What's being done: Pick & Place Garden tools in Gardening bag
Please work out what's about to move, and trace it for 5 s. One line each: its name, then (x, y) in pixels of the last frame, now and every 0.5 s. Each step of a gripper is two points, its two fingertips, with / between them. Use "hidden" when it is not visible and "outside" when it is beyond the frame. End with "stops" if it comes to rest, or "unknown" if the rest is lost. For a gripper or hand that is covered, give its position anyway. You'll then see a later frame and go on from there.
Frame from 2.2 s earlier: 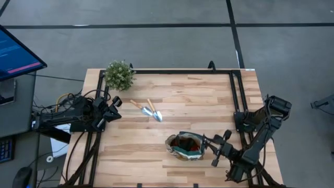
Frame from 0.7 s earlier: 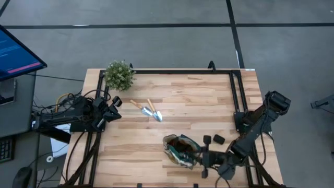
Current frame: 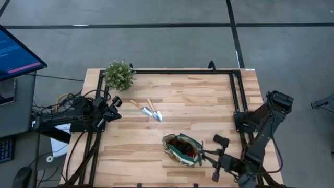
green and tan gardening bag: (183, 150) (183, 150) (178, 146) (178, 146) (178, 146) (178, 147) (179, 146) (183, 143) (187, 141) stops
right gripper: (198, 153)/(199, 150) (196, 151)/(197, 149) (191, 147)/(193, 145) (189, 149)/(191, 145) (187, 151)/(190, 143) (184, 153)/(189, 142) (183, 154)/(188, 143) (185, 154)/(187, 149) (188, 153)/(188, 151) (192, 152)/(194, 148) (177, 116)/(182, 108)

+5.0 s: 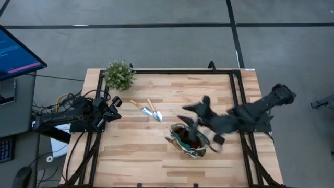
left gripper: (121, 118)/(122, 116) (121, 118)/(122, 116) (121, 118)/(122, 116) (121, 118)/(122, 116) (121, 118)/(122, 116) (121, 118)/(122, 116) (125, 113)/(126, 112) (131, 108)/(131, 107) (136, 103)/(136, 102) (135, 108)/(135, 106) (134, 112)/(134, 110)
right gripper: (177, 116)/(182, 108) (152, 110)/(154, 100) (151, 113)/(156, 104) (151, 113)/(157, 106) (152, 112)/(157, 107) (153, 111)/(156, 108) (154, 110)/(157, 106) (154, 109)/(158, 103) (155, 109)/(160, 100) (160, 106)/(164, 97) (165, 104)/(169, 95)

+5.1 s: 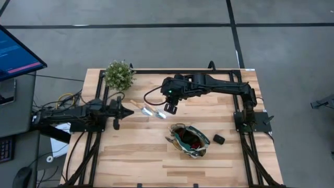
right gripper: (166, 103)/(170, 94) (163, 104)/(167, 94) (154, 109)/(158, 100) (152, 112)/(157, 104) (152, 112)/(157, 105) (153, 113)/(157, 105) (153, 114)/(157, 105) (154, 112)/(157, 108) (155, 112)/(157, 109) (162, 110)/(163, 107) (170, 108)/(170, 105)

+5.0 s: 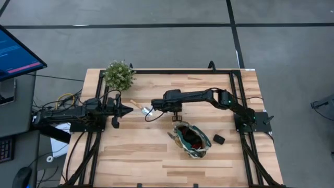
garden trowel with wooden handle: hidden hidden hidden (178, 99) (178, 99) (178, 99) (180, 100) (181, 102) (179, 100) (181, 100) (185, 101)
right gripper: (170, 108)/(170, 105) (173, 101)/(172, 98) (176, 97)/(176, 94) (178, 100)/(177, 97) (178, 100)/(177, 97) (178, 100)/(177, 97) (182, 100)/(180, 98) (183, 101)/(180, 100) (181, 100)/(178, 99) (182, 102)/(180, 101) (183, 105)/(184, 104)

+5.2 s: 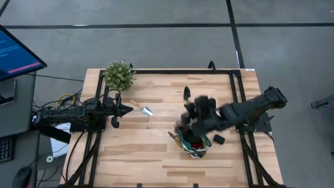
garden trowel with wooden handle: (186, 101) (181, 132) (176, 154) (180, 155) (189, 148) (185, 148) (182, 148) (183, 147) (184, 146) (184, 145) (184, 143)
right gripper: (184, 107)/(186, 104) (180, 139)/(182, 135) (175, 161)/(177, 156) (181, 159)/(180, 155) (188, 155)/(186, 150) (183, 154)/(180, 150) (180, 153)/(177, 150) (181, 151)/(178, 148) (182, 150)/(179, 147) (182, 148)/(179, 145) (183, 147)/(180, 144)

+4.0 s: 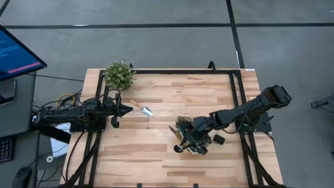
garden trowel with wooden handle: (184, 146) (184, 145) (184, 143) (187, 141) (192, 139) hidden hidden hidden hidden hidden hidden
right gripper: (182, 150)/(179, 147) (182, 148)/(179, 145) (183, 147)/(180, 144) (186, 147)/(182, 144) (191, 143)/(184, 139) (186, 132)/(180, 128) (171, 130)/(169, 128) (171, 136)/(170, 134) (176, 140)/(175, 138) (178, 140)/(177, 138) (169, 126)/(169, 123)

